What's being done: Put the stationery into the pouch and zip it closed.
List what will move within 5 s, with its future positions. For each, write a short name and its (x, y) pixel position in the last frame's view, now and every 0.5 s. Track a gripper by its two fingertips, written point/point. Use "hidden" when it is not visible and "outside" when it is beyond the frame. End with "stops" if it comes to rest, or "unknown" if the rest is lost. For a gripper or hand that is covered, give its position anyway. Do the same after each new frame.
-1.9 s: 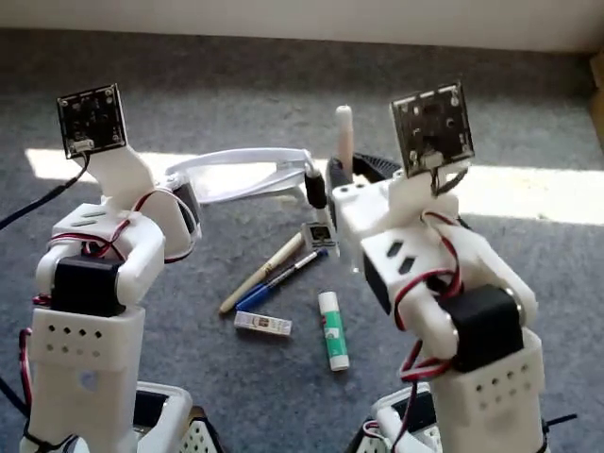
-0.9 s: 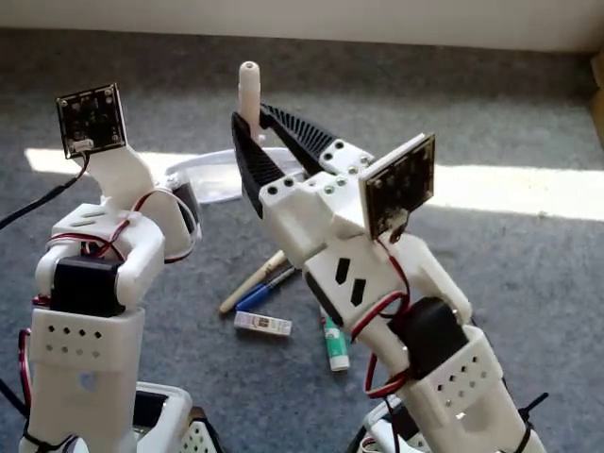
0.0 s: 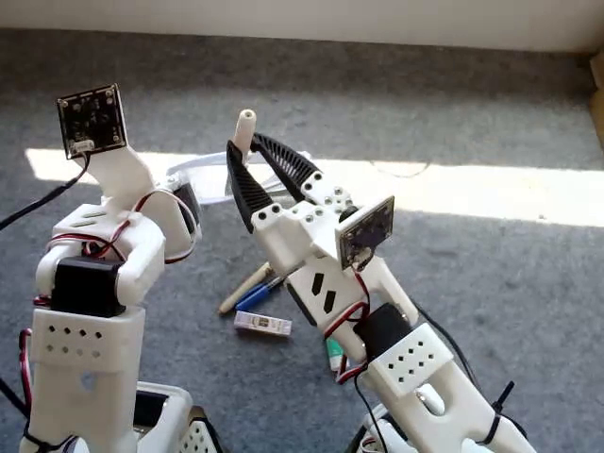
translucent zipper pouch: (242, 178) (242, 178) (241, 178) (232, 175) (213, 169) stops
pale pink highlighter: (238, 154) (227, 176) hidden hidden hidden hidden hidden hidden hidden hidden hidden
left gripper: (167, 183)/(175, 182) (167, 183)/(175, 182) (166, 183)/(173, 182) (156, 182)/(164, 181) (135, 181)/(143, 179) stops
right gripper: (230, 143)/(253, 136) (217, 170)/(239, 160) (224, 177)/(247, 157) (244, 190)/(268, 170) (278, 209)/(304, 190) (294, 261)/(320, 245) (301, 296)/(328, 282) (309, 317)/(335, 304) (314, 323)/(338, 313) (319, 330)/(341, 323) (320, 326)/(342, 320)

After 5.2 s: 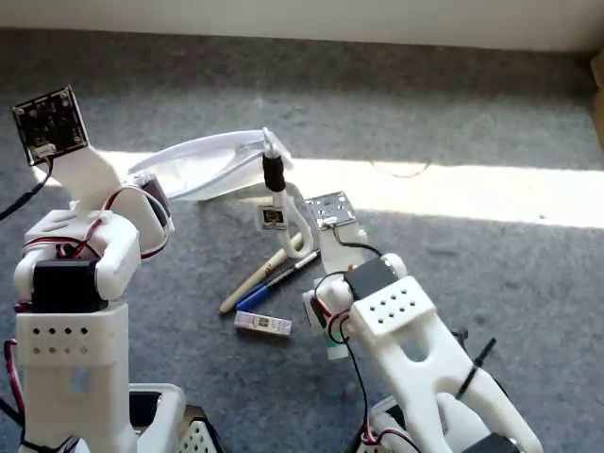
green and white glue stick: (331, 323) (325, 281) (314, 242) (275, 189) (236, 170) (222, 166) (217, 162) (212, 159) (210, 157) hidden hidden
right gripper: (319, 318)/(341, 312) (312, 282)/(336, 276) (300, 237)/(326, 230) (260, 189)/(294, 178) (218, 171)/(259, 156) (204, 167)/(243, 152) (200, 164)/(236, 146) (195, 160)/(229, 141) (200, 165)/(231, 144) (218, 182)/(248, 160) (236, 199)/(265, 176)

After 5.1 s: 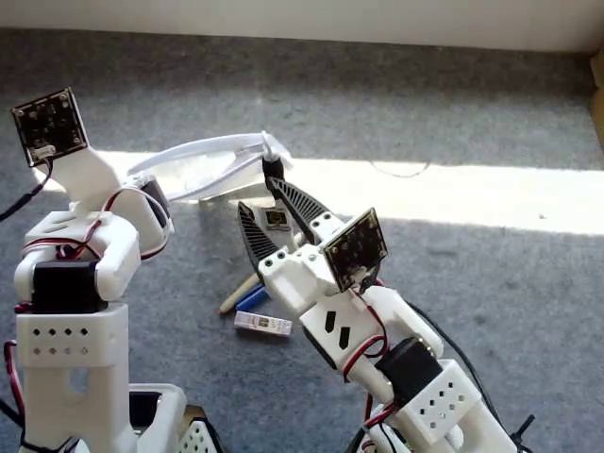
translucent zipper pouch: (210, 170) (204, 168) (195, 165) (195, 165) (195, 165) (195, 165) (195, 165) (195, 165) (195, 165) (197, 166) (207, 173)
blue marker: (286, 276) (286, 276) (286, 276) (286, 276) (286, 276) (287, 277) (291, 281) (296, 280) (301, 273) (305, 251) (298, 222)
small lilac eraser: (263, 324) (263, 324) (263, 324) (263, 324) (263, 324) (263, 326) (263, 333) (265, 340) (267, 346) stops
left gripper: (130, 183)/(138, 181) (121, 184)/(128, 182) (107, 186)/(114, 183) (107, 186)/(114, 183) (107, 186)/(114, 183) (107, 186)/(114, 183) (107, 186)/(114, 183) (107, 186)/(114, 183) (107, 186)/(114, 183) (110, 186)/(117, 183) (126, 184)/(133, 182)
right gripper: (240, 203)/(268, 179) (278, 229)/(306, 217) (296, 245)/(323, 240) (302, 257)/(330, 255) (307, 256)/(333, 259) (311, 253)/(333, 258) (313, 251)/(328, 257) (313, 246)/(326, 252) (315, 236)/(327, 242) (320, 213)/(333, 217) (310, 183)/(327, 186)

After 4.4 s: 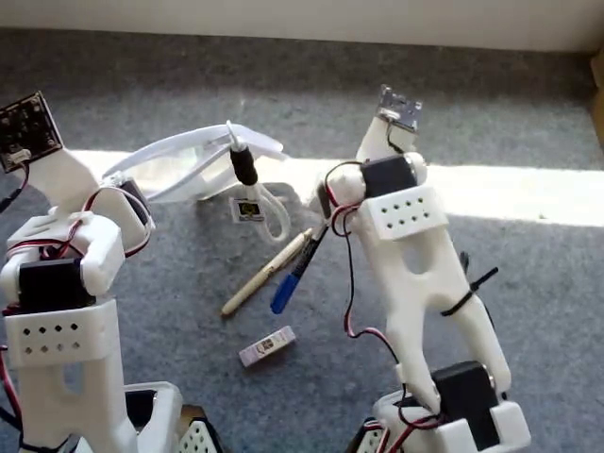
translucent zipper pouch: (195, 165) (205, 172) (215, 178) (226, 185) (227, 184) (228, 183) (228, 184) stops
blue marker: (307, 257) (299, 227) (292, 198) (285, 169) (271, 163) (257, 156) (248, 164) (243, 181) (239, 193) stops
left gripper: (107, 186)/(114, 183) (123, 184)/(130, 182) (139, 183)/(146, 181) (155, 181)/(162, 180) stops
right gripper: (322, 219)/(334, 224) (312, 189)/(328, 192) (302, 159)/(323, 160) (293, 129)/(317, 128) (274, 129)/(297, 127) (256, 129)/(278, 125) (247, 139)/(269, 131) (244, 154)/(267, 142) (242, 172)/(257, 163) (242, 184)/(261, 171) (245, 185)/(274, 166)

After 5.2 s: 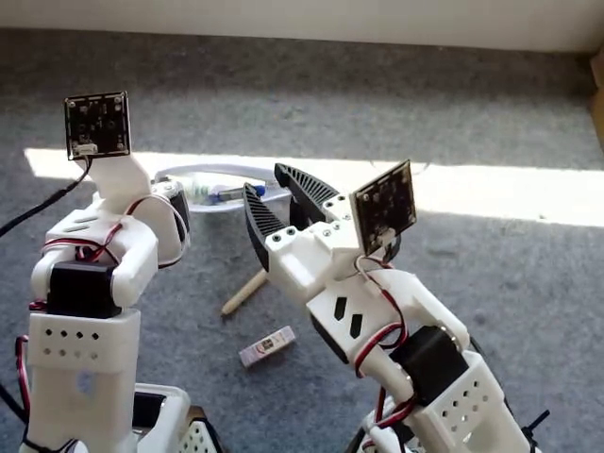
translucent zipper pouch: (227, 189) (229, 191) (231, 193) (233, 195) (213, 179) (195, 183) (176, 187) (165, 190) (165, 190) (171, 190) (185, 192)
pale pink highlighter: hidden hidden hidden (238, 190) hidden hidden hidden (173, 183) (173, 183) (178, 183) (190, 183)
green and white glue stick: (208, 194) (210, 193) (213, 191) (216, 190) (200, 184) (180, 188) (160, 191) (148, 193) (148, 193) (152, 192) (162, 190)
blue marker: (237, 194) (236, 195) (234, 196) (233, 196) (223, 186) (201, 190) (178, 194) (165, 196) (165, 196) (170, 196) (182, 194)
beige pen: (267, 272) (267, 272) (267, 272) (267, 272) (267, 272) (267, 272) (267, 272) (267, 272) (267, 272) (272, 270) (286, 264)
left gripper: (156, 181)/(163, 180) (158, 182)/(165, 181) (159, 182)/(167, 181) (161, 182)/(169, 181) (138, 180)/(145, 178) (120, 189)/(128, 187) (103, 198)/(110, 196) (92, 203)/(100, 201) (92, 203)/(100, 201) (98, 201)/(105, 200) (111, 197)/(118, 196)
right gripper: (246, 184)/(277, 165) (243, 193)/(272, 176) (239, 203)/(268, 186) (235, 212)/(263, 196) (274, 213)/(303, 196) (279, 219)/(307, 209) (285, 226)/(312, 221) (290, 230)/(313, 231) (291, 233)/(311, 237) (297, 232)/(313, 237) (308, 224)/(322, 229)

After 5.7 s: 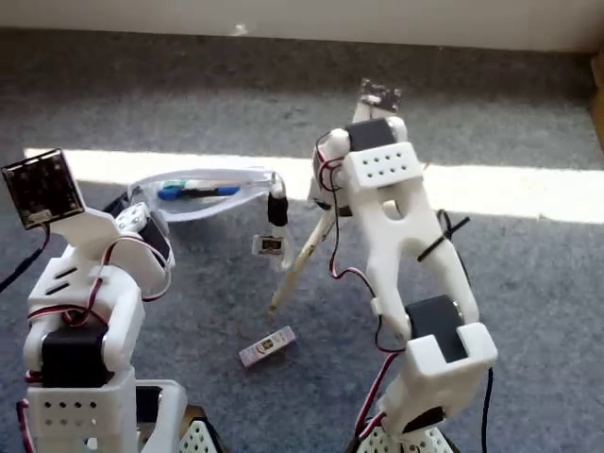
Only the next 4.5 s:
translucent zipper pouch: (205, 193) (223, 186) (226, 193) (225, 196) stops
pale pink highlighter: (207, 183) hidden (231, 183) (229, 184) (228, 184) (226, 185) (226, 185) (226, 185) hidden hidden
green and white glue stick: (176, 186) (202, 176) (207, 183) (204, 185) stops
blue marker: (198, 193) (223, 180) (226, 191) stops
beige pen: (305, 256) (331, 221) (346, 209) (364, 185) (397, 181) (398, 165) (313, 156) (261, 163) (241, 184) (226, 200)
left gripper: (129, 191)/(137, 192) (148, 180)/(156, 182) (154, 186)/(161, 188) (154, 188)/(161, 190) stops
right gripper: (323, 212)/(335, 218) (355, 179)/(368, 185) (376, 170)/(391, 173) (398, 144)/(421, 148) (435, 145)/(459, 152) (434, 133)/(459, 142) (341, 123)/(367, 126) (279, 131)/(304, 127) (256, 156)/(284, 144) (237, 176)/(268, 157)

